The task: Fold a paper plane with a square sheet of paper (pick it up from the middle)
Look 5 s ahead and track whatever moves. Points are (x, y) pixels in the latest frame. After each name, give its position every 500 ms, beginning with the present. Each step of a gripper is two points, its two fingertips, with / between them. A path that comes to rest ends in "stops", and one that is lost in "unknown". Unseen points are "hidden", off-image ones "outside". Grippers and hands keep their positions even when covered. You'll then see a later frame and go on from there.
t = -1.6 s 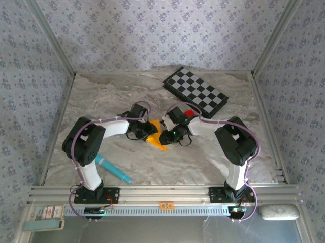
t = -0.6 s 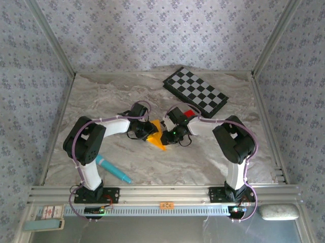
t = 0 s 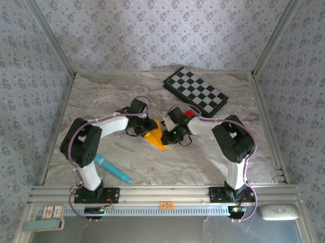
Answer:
robot's left gripper: (151, 133)/(156, 129) (155, 130)/(157, 129) (158, 131)/(159, 130) (158, 133)/(159, 132) stops

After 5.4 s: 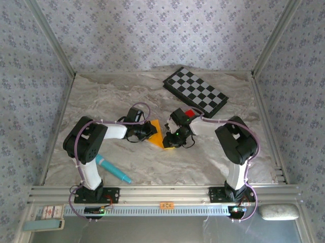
robot's right gripper: (165, 147)/(167, 147) (162, 141)/(164, 141) (160, 144)/(161, 144) (161, 146)/(162, 146) (162, 147)/(163, 147) (164, 150)/(165, 150) (163, 150)/(165, 150) (163, 149)/(165, 149) (161, 145)/(162, 145) stops

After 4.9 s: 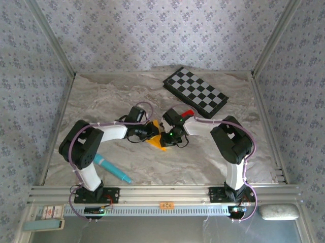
robot's left gripper: (159, 135)/(159, 134) (156, 136)/(157, 136) (150, 130)/(151, 130) (141, 123)/(142, 122) (136, 117)/(137, 116) (150, 127)/(151, 126) stops
robot's right gripper: (163, 146)/(164, 146) (163, 146)/(164, 146) (164, 146)/(165, 146) (164, 146)/(165, 146) (164, 146)/(165, 146) (165, 146)/(166, 146) (159, 135)/(160, 135) (157, 136)/(157, 136) (161, 141)/(161, 141) (166, 145)/(166, 145) (157, 137)/(157, 137)

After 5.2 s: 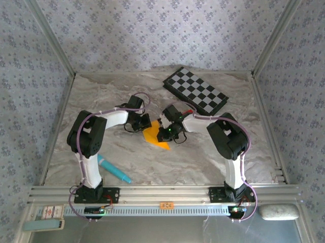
orange folded paper: (154, 134) (154, 134) (154, 134) (153, 134) (153, 134) (152, 130) (151, 116) (148, 111) (147, 110) (145, 109) (139, 112)
robot's left gripper: (149, 128)/(149, 128) (149, 128)/(149, 128) (149, 128)/(150, 128) (142, 114)/(149, 110) (126, 130)/(135, 120) (131, 128)/(139, 118) (143, 119)/(148, 112) (150, 115)/(152, 110) (152, 111)/(153, 110) (151, 112)/(151, 112) (142, 111)/(143, 110)
robot's right gripper: (159, 141)/(159, 141) (165, 146)/(165, 146) (170, 150)/(171, 150) (164, 132)/(169, 132) (158, 130)/(161, 130) (156, 127)/(156, 127) (156, 110)/(156, 110) (154, 105)/(154, 105) (154, 103)/(154, 103) (158, 103)/(160, 106) (176, 104)/(184, 107)

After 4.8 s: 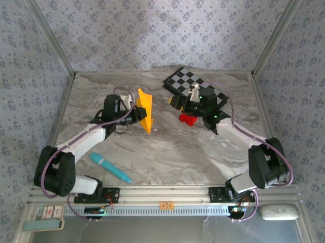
orange folded paper: (145, 109) (129, 116) (131, 119) (136, 120) (139, 121) (145, 123) (145, 123) (149, 124) (157, 129) (160, 131) (160, 130)
robot's left gripper: (148, 113)/(148, 113) (134, 115)/(135, 115) (132, 122)/(133, 122) (136, 123)/(139, 125) (145, 123)/(152, 124) (141, 127)/(145, 126) (139, 127)/(140, 127) (145, 128)/(145, 128) (156, 134)/(157, 134) (155, 134)/(156, 133) (153, 136)/(154, 136)
robot's right gripper: (169, 101)/(174, 104) (184, 108)/(193, 110) (188, 112)/(197, 114) (188, 112)/(197, 115) (189, 112)/(198, 115) (188, 112)/(197, 115) (188, 112)/(196, 116) (185, 114)/(194, 117) (170, 129)/(173, 130) (165, 134)/(166, 134) (165, 134)/(167, 134)

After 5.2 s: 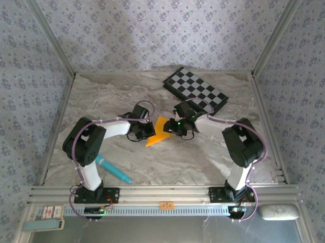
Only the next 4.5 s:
orange folded paper: (160, 130) (160, 130) (160, 130) (160, 130) (160, 130) (159, 130) (161, 127) (164, 124) stops
robot's left gripper: (153, 136)/(154, 135) (154, 136)/(155, 135) (154, 136)/(155, 135) (154, 136)/(155, 135) (154, 136)/(154, 135) (153, 136)/(154, 135) (150, 134)/(154, 131) (147, 130)/(159, 133) (156, 129)/(165, 137) (158, 132)/(164, 138)

